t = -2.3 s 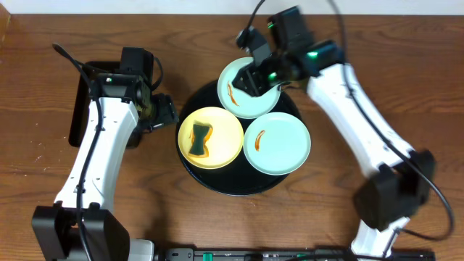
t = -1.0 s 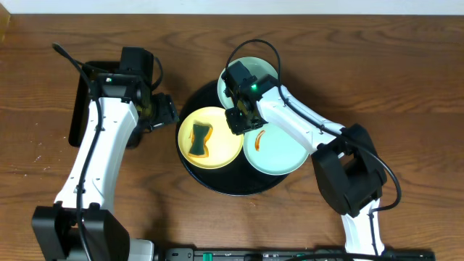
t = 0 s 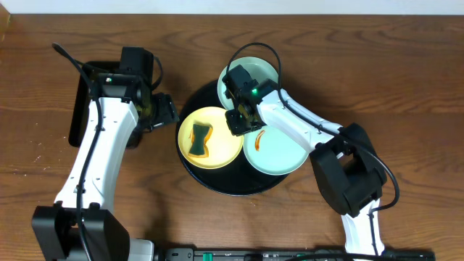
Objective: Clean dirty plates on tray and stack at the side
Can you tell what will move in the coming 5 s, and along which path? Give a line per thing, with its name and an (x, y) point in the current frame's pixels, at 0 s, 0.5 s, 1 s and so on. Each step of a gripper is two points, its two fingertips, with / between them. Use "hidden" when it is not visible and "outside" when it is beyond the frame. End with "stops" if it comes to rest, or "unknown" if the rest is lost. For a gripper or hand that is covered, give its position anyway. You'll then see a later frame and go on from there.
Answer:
robot's left gripper: (140, 126)/(169, 118) (140, 126)/(169, 118) (140, 126)/(169, 118) (141, 127)/(169, 118) (156, 133)/(183, 124) (182, 137)/(208, 133) (182, 143)/(207, 141) (189, 143)/(209, 143) (193, 143)/(206, 143) (196, 145)/(209, 146) (201, 145)/(202, 145)

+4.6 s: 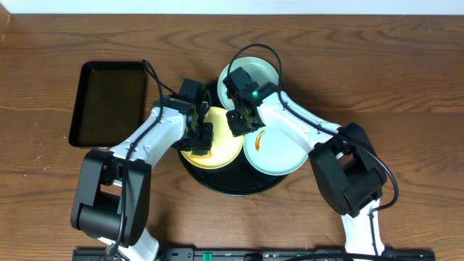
green and orange sponge: (202, 141) (202, 139) (200, 133) (197, 133) (192, 133) (188, 134) (196, 131) (204, 128) (193, 123) (199, 130) (206, 136)
robot's left gripper: (195, 146)/(208, 146) (200, 147)/(201, 147) (199, 133)/(200, 133) (206, 137)/(207, 136) (199, 147)/(201, 147) (177, 141)/(178, 141) (203, 136)/(205, 135) (206, 131)/(207, 131) (181, 129)/(182, 129) (194, 130)/(196, 129) (205, 146)/(206, 146)

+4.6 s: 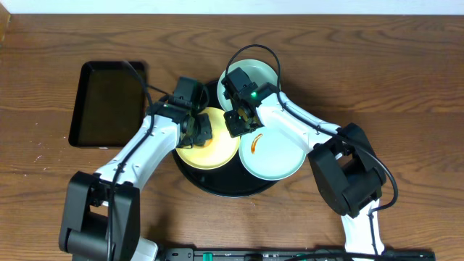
green and orange sponge: (201, 132) (208, 137) (215, 142) (214, 145) (204, 142) (192, 137) (171, 117) hidden hidden hidden hidden
robot's left gripper: (198, 135)/(199, 135) (207, 147)/(209, 146) (218, 149)/(219, 149) (215, 148)/(216, 147) (209, 150)/(210, 150) (180, 144)/(181, 144) (169, 129)/(170, 129) (155, 132)/(157, 131) stops
robot's right gripper: (237, 129)/(237, 129) (237, 129)/(237, 129) (237, 129)/(237, 129) (237, 129)/(237, 129) (238, 129)/(238, 129) (238, 129)/(238, 129) (237, 128)/(237, 128) (231, 107)/(231, 107) (238, 98)/(243, 96) (236, 120)/(246, 117) (230, 127)/(241, 124)

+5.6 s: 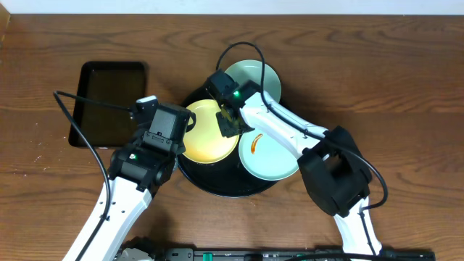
yellow plate: (207, 131) (206, 133) (206, 136) (205, 138) (203, 137) (202, 123) (218, 104) (232, 100) (231, 98) (230, 99) (228, 103)
robot's left gripper: (155, 134)/(156, 133) (155, 134)/(156, 133) (155, 134)/(157, 133) (158, 134)/(160, 134) (159, 135)/(161, 134) (159, 135)/(161, 134) (167, 132)/(168, 131) (171, 132)/(173, 131) stops
robot's right gripper: (231, 130)/(241, 127) (231, 132)/(239, 130) (230, 133)/(238, 131) (230, 132)/(234, 131) (232, 127)/(232, 127) (231, 112)/(231, 112) (243, 86)/(243, 86) (251, 82)/(251, 82) (249, 79)/(249, 79) (249, 79)/(249, 79) (246, 81)/(246, 81)

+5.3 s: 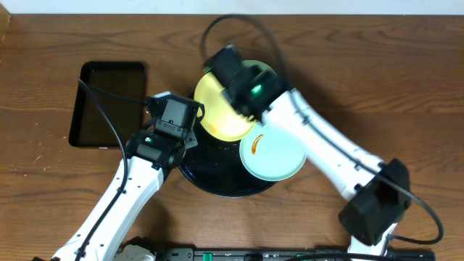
yellow plate: (226, 105) (269, 81) (322, 85) (335, 104) stops
mint green plate: (249, 91) (249, 91) (249, 91) (249, 91) (249, 91) (249, 91) (249, 90) (247, 89) (240, 88) (215, 112) (207, 132)
robot's left gripper: (171, 131)/(173, 131) (173, 131)/(175, 131) (174, 131)/(176, 131) (175, 131)/(176, 131) (175, 131)/(176, 131) (176, 131)/(178, 131) (177, 131)/(179, 131) (177, 131)/(179, 131) (177, 131)/(179, 131) (179, 123)/(181, 123) (181, 121)/(183, 121)
robot's right gripper: (248, 83)/(248, 83) (300, 73)/(300, 73) (363, 89)/(363, 89) (361, 106)/(374, 113) (320, 68)/(350, 75) (266, 63)/(299, 65) (266, 81)/(291, 81) (272, 84)/(277, 84) (269, 84)/(269, 84) (243, 99)/(243, 99) (232, 122)/(232, 122)

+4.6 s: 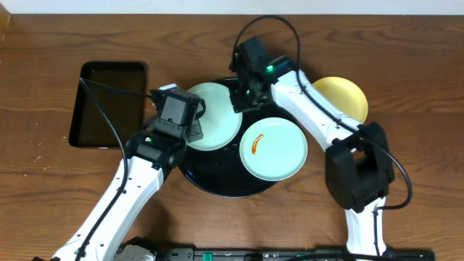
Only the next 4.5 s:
mint green plate: (210, 117) (206, 136) (206, 135) (207, 135) stops
robot's left gripper: (180, 121)/(181, 121) (182, 122)/(184, 122) (200, 128)/(202, 128) (208, 137)/(209, 137) (182, 143)/(184, 143) (178, 127)/(179, 126) (208, 128)/(209, 128) (208, 129)/(210, 128) (184, 135)/(186, 134) (175, 131)/(176, 131)
robot's right gripper: (238, 103)/(238, 103) (233, 125)/(233, 125) (234, 125)/(234, 125) (235, 125)/(235, 125) stops

